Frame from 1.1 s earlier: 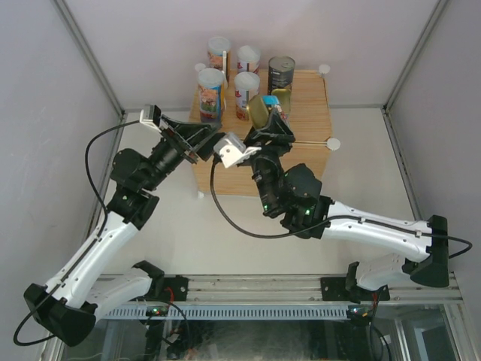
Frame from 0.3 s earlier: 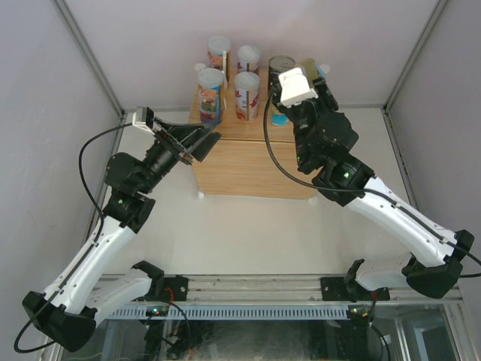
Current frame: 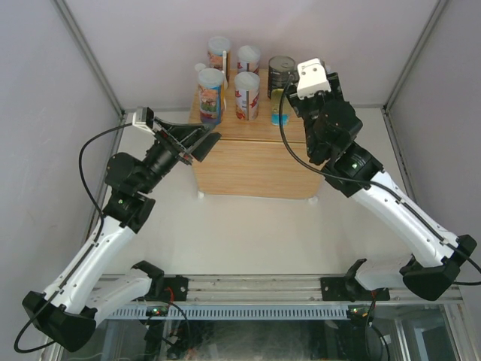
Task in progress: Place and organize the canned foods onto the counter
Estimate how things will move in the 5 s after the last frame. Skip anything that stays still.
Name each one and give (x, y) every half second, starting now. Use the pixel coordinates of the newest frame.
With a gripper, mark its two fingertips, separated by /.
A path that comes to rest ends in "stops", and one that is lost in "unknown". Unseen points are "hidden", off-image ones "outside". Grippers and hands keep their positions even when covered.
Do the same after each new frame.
robot's left gripper: (219, 133)/(213, 124) (218, 132)/(212, 123) (216, 132)/(210, 122) (214, 134)/(209, 124) (207, 133)/(201, 124) (206, 135)/(201, 125) (206, 135)/(201, 125) (206, 136)/(201, 126) (206, 136)/(201, 126) (204, 135)/(200, 125) (151, 132)/(163, 121)
robot's right gripper: (306, 85)/(328, 78) (311, 85)/(332, 81) (310, 90)/(330, 88) (306, 95)/(325, 94) (301, 104)/(319, 104) (304, 106)/(322, 108) (303, 106)/(321, 108) (303, 106)/(320, 108) (300, 105)/(323, 108) (304, 100)/(329, 104) (334, 103)/(368, 114)

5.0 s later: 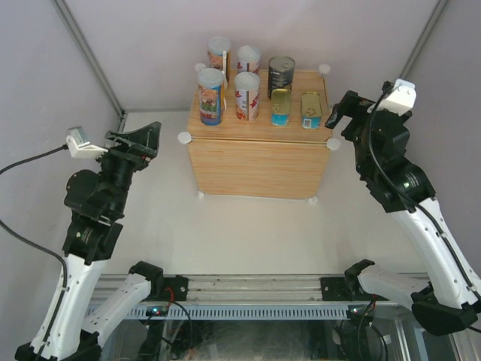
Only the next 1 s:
robot's left gripper: (146, 133)/(159, 122) (135, 168)/(155, 153) (136, 180)/(157, 165)
robot's right gripper: (337, 105)/(372, 117) (349, 139)/(381, 156) (356, 161)/(386, 178)

